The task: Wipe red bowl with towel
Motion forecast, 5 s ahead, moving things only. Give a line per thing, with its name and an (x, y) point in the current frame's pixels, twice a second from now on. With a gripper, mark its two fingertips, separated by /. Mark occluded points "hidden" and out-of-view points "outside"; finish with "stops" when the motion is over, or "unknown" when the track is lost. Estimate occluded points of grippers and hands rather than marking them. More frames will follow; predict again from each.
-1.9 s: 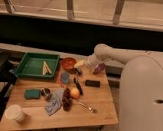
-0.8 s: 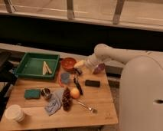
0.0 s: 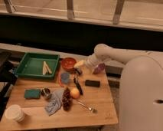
blue-gray towel: (55, 102) (55, 102) (55, 102) (55, 102) (55, 102) (55, 102) (55, 102) (54, 102) (54, 103) (52, 105) (51, 105)
robot's right gripper: (77, 67)/(91, 73) (72, 71)/(86, 75) (60, 80)/(75, 82) (50, 89)/(67, 87) (50, 89)/(67, 87) (44, 94)/(60, 91) (45, 97)/(62, 94) (44, 100)/(60, 97) (46, 102)/(58, 100) (52, 101)/(54, 101) (54, 100)/(55, 100)

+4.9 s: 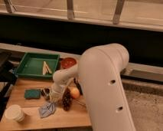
blue-gray towel: (49, 107) (58, 95) (69, 81) (78, 71) (78, 69) (77, 64) (73, 60) (67, 61) (67, 61) (69, 63) (70, 64)
robot's right gripper: (54, 101)/(55, 101) (58, 91)/(59, 91) (70, 77)/(70, 77) (80, 66)/(81, 66) (80, 65)/(81, 66) (82, 56)/(83, 57) (74, 53)/(75, 54) (68, 56)/(69, 56) (69, 56)/(69, 56) (71, 57)/(71, 57) (71, 60)/(71, 61)

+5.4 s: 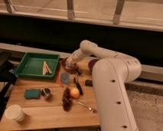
robot's right gripper: (72, 62)/(72, 62) (73, 56)/(74, 56) (66, 57)/(67, 58) (72, 62)/(72, 62) (75, 58)/(75, 58) (65, 58)/(66, 58) (67, 62)/(68, 62) (75, 61)/(76, 61) (69, 58)/(70, 58) (66, 59)/(67, 59) (73, 63)/(74, 63)

